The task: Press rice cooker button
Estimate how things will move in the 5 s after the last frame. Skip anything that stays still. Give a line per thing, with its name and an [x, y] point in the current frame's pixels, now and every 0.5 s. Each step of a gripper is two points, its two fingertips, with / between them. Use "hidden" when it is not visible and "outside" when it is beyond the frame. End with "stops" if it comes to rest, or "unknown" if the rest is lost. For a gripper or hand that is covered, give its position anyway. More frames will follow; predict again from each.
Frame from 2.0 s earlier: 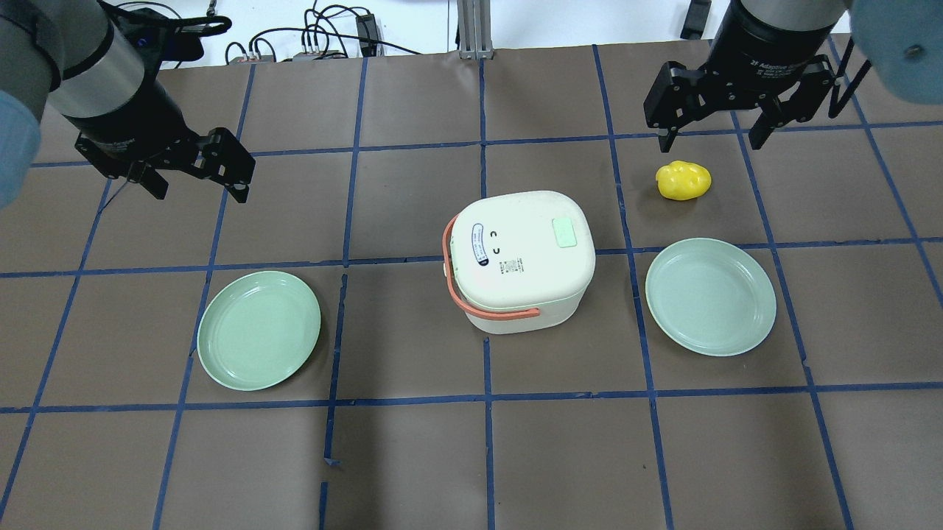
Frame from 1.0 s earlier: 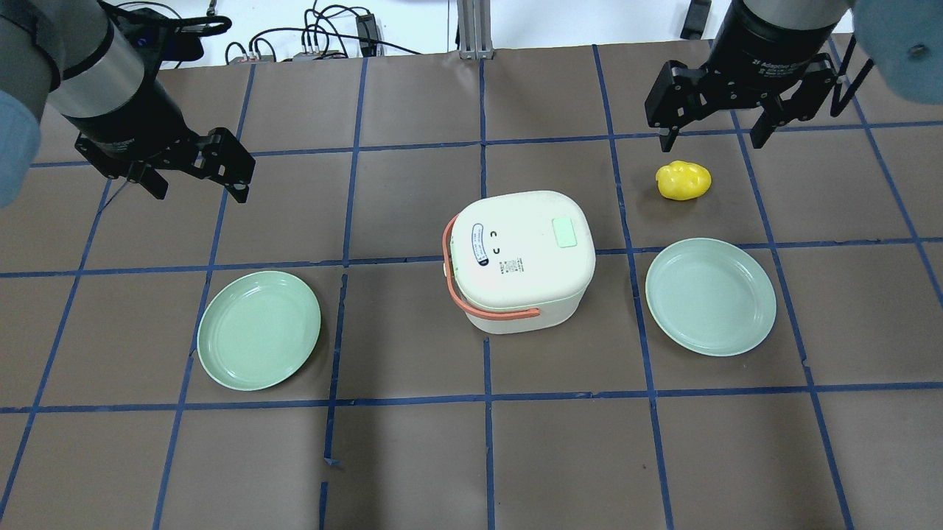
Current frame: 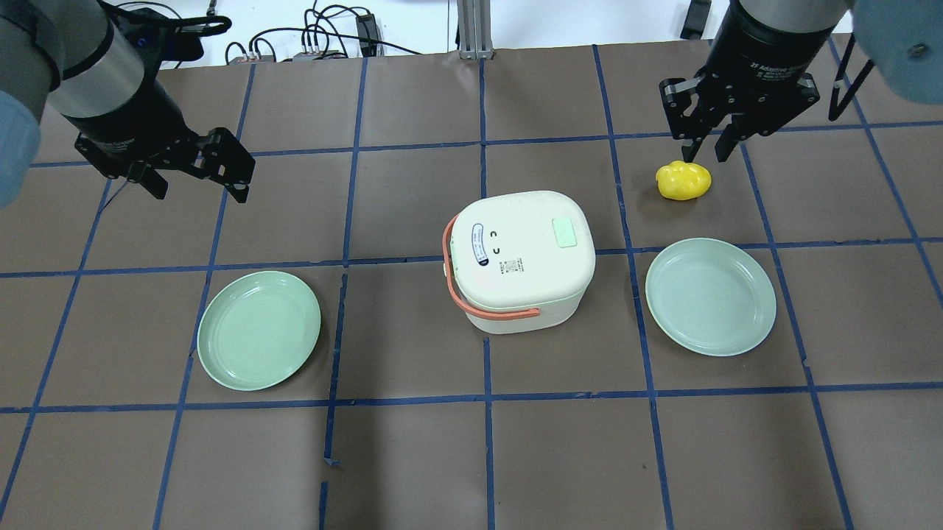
white rice cooker lid: [523, 246] [523, 246] [523, 246] [523, 246] [523, 246] [523, 246] [523, 246] [525, 247] [524, 244] [517, 239] [492, 231]
robot's right gripper: [684, 155]/[721, 154] [650, 159]/[650, 159] [598, 185]/[599, 185] [582, 214]/[583, 214] [575, 225]/[576, 225] [569, 228]/[569, 228] [566, 229]/[567, 229] [566, 231]/[566, 231] [564, 228]/[565, 228] [558, 194]/[565, 194] [593, 159]/[626, 158]

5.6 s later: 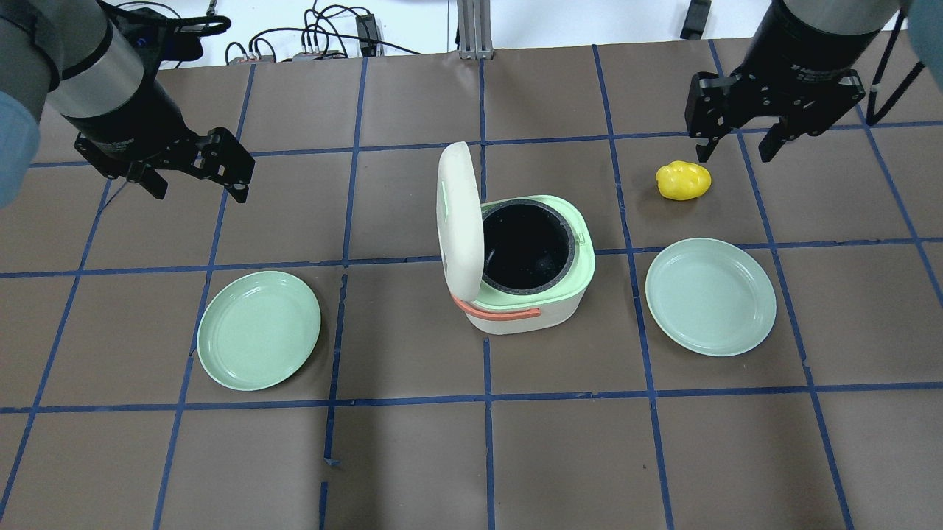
robot's right gripper: [698, 153]/[757, 152] [701, 175]/[762, 176] [680, 158]/[762, 163] [676, 152]/[758, 158] [675, 143]/[758, 150] [676, 139]/[759, 146] [676, 139]/[760, 146] [677, 141]/[761, 148] stops

